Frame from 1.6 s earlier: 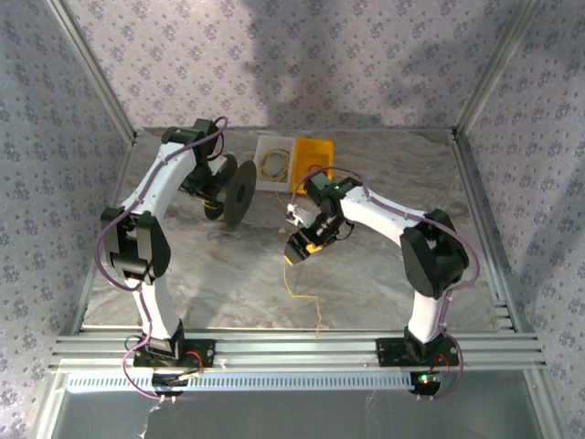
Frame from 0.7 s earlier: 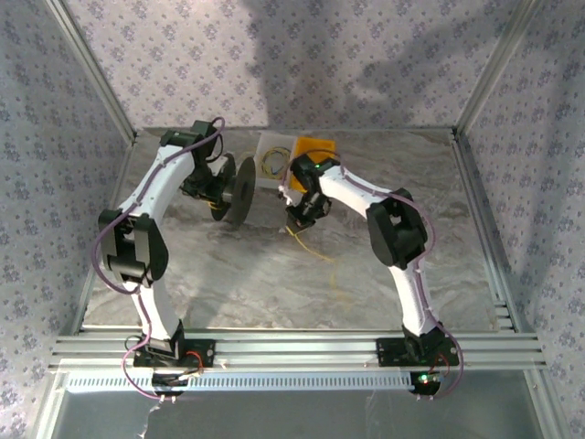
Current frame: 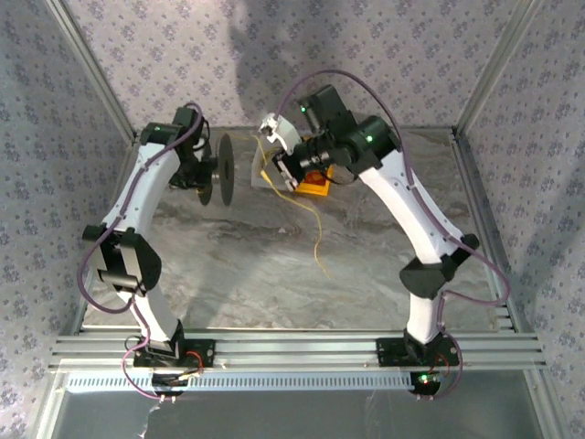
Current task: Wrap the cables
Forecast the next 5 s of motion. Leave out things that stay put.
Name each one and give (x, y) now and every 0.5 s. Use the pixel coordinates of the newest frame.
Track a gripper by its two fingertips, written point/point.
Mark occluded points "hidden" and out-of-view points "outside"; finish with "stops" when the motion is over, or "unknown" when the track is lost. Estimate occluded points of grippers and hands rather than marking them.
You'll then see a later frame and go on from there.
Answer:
dark grey spool: (216, 170) (217, 123) (220, 97) (232, 150) (241, 189) (242, 173) (243, 158) (234, 134) (210, 100) (215, 100) (220, 100)
yellow cable: (277, 192) (277, 202) (279, 205) (289, 180) (293, 162) (272, 172) (252, 182) (241, 157) (243, 80) stops
robot's left gripper: (196, 188)/(198, 187) (191, 132)/(193, 132) (203, 112)/(204, 111) (202, 169)/(203, 169) (208, 210)/(209, 211) (219, 192)/(221, 193) (219, 164)/(220, 165) (207, 149)/(208, 149) (191, 131)/(193, 131) (189, 132)/(191, 132) (198, 133)/(200, 133)
robot's right gripper: (264, 174)/(264, 174) (262, 222)/(262, 221) (275, 212)/(275, 211) (306, 164)/(307, 164) (307, 140)/(307, 140) (274, 151)/(274, 151) (244, 167)/(244, 167) (230, 211)/(241, 202) (271, 206)/(289, 193) (314, 147)/(329, 147) (273, 143)/(282, 139)

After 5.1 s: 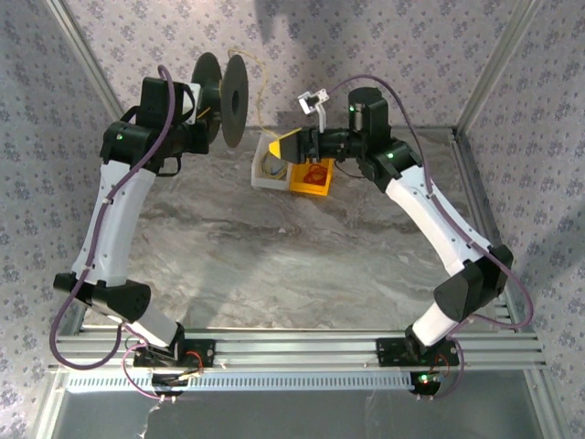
dark grey spool: (221, 100) (225, 84) (228, 69) (236, 117) (253, 165) (274, 185) (267, 178) (262, 169) (238, 154) (211, 119) (217, 112)
yellow cable: (240, 80) (237, 87) (233, 94) (227, 141) (240, 176) (265, 186) (259, 177) (252, 170) (230, 159) (208, 136) (213, 135)
robot's left gripper: (199, 132)/(201, 132) (199, 129)/(201, 130) (206, 93)/(208, 93) (207, 148)/(209, 148) (219, 204)/(220, 205) (242, 202)/(243, 204) (237, 186)/(239, 187) (234, 179)/(236, 179) (215, 176)/(217, 176) (204, 161)/(205, 160) (213, 150)/(214, 149)
robot's right gripper: (271, 147)/(277, 144) (263, 158)/(264, 158) (243, 216)/(243, 215) (300, 172)/(300, 172) (322, 131)/(323, 131) (312, 123)/(313, 123) (276, 157)/(277, 157) (253, 166)/(254, 166) (231, 177)/(231, 176) (222, 168)/(222, 167) (240, 154)/(241, 153)

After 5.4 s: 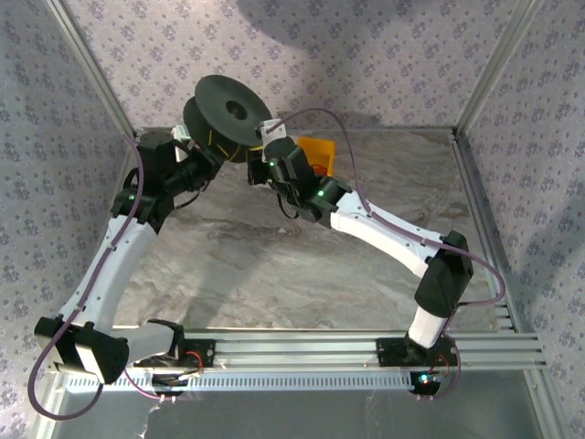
dark grey spool: (229, 119) (217, 107) (217, 100) (261, 115) (294, 157) (301, 192) (300, 194) (299, 193) (301, 189) (292, 150) (296, 105)
yellow cable: (222, 142) (212, 129) (210, 119) (243, 126) (282, 156) (301, 186) (305, 188) (307, 187) (308, 186) (285, 155) (284, 124)
robot's left gripper: (223, 153)/(223, 152) (232, 153)/(232, 152) (212, 136)/(212, 135) (248, 154)/(249, 154) (265, 182)/(266, 182) (264, 202)/(265, 203) (261, 199)/(262, 201) (262, 198)/(263, 200) (271, 193)/(272, 194) (261, 162)/(262, 163) (272, 134)/(273, 133)
robot's right gripper: (255, 150)/(256, 150) (271, 147)/(276, 147) (301, 162)/(318, 161) (322, 157)/(342, 159) (326, 152)/(349, 149) (347, 134)/(362, 132) (344, 151)/(358, 150) (349, 156)/(349, 156) (327, 140)/(327, 139) (290, 159)/(290, 159) (289, 161)/(289, 161)

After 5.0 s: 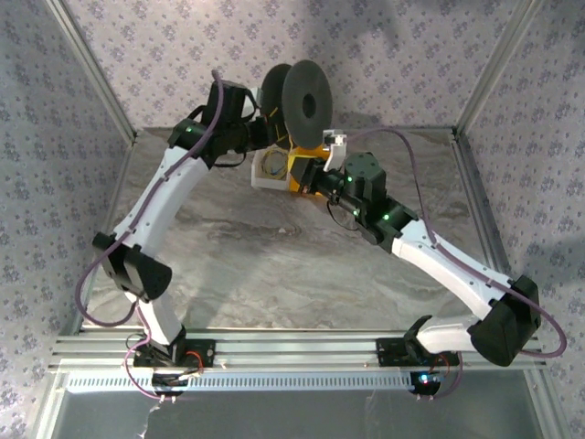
dark grey spool: (296, 105) (282, 88) (279, 85) (285, 95) (295, 128) (301, 157) (305, 171) (312, 177) (313, 179) (313, 176) (315, 171)
yellow cable: (284, 124) (274, 116) (272, 113) (279, 116) (279, 144) (281, 169) (285, 182) (292, 187) (293, 187) (291, 183) (291, 179)
robot's left gripper: (272, 133)/(273, 133) (266, 124)/(267, 124) (266, 127)/(266, 126) (266, 135)/(266, 135) (267, 166)/(268, 166) (266, 189)/(267, 190) (267, 203)/(268, 204) (274, 209)/(275, 210) (275, 211)/(275, 212) (273, 197)/(274, 198) (276, 185)/(277, 186)
robot's right gripper: (289, 160)/(289, 160) (306, 146)/(306, 146) (317, 137)/(317, 137) (316, 131)/(316, 131) (330, 139)/(330, 139) (326, 157)/(326, 157) (330, 166)/(330, 166) (330, 168)/(330, 168) (327, 170)/(327, 170) (331, 161)/(331, 160) (335, 154)/(337, 153)

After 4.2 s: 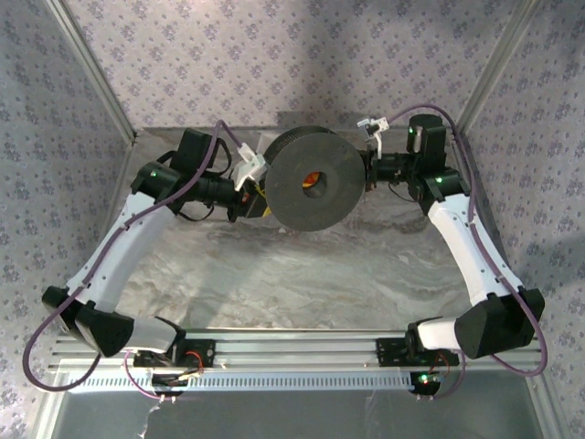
dark grey spool: (312, 178) (314, 174) (316, 169) (318, 165) (316, 170) (317, 174) (320, 184) (322, 193) (317, 205) (308, 220) (299, 235)
yellow cable: (292, 186) (291, 182) (290, 178) (290, 174) (288, 176) (290, 179) (296, 184) (301, 190) (297, 205) (288, 226) (280, 246)
robot's left gripper: (274, 206)/(274, 207) (275, 193)/(276, 194) (276, 184)/(277, 185) (274, 183)/(274, 184) (271, 181)/(272, 182) (273, 181)/(273, 182) (278, 186)/(278, 187) (268, 175)/(273, 182) (215, 160)/(243, 171) (190, 194)/(223, 197) (180, 203)/(214, 202)
robot's right gripper: (329, 167)/(329, 167) (333, 156)/(333, 156) (335, 154)/(337, 151) (367, 140)/(377, 140) (369, 148)/(384, 152) (363, 162)/(377, 153) (341, 175)/(347, 165) (337, 185)/(337, 184) (326, 204)/(327, 204) (310, 219)/(310, 219) (301, 218)/(308, 219)

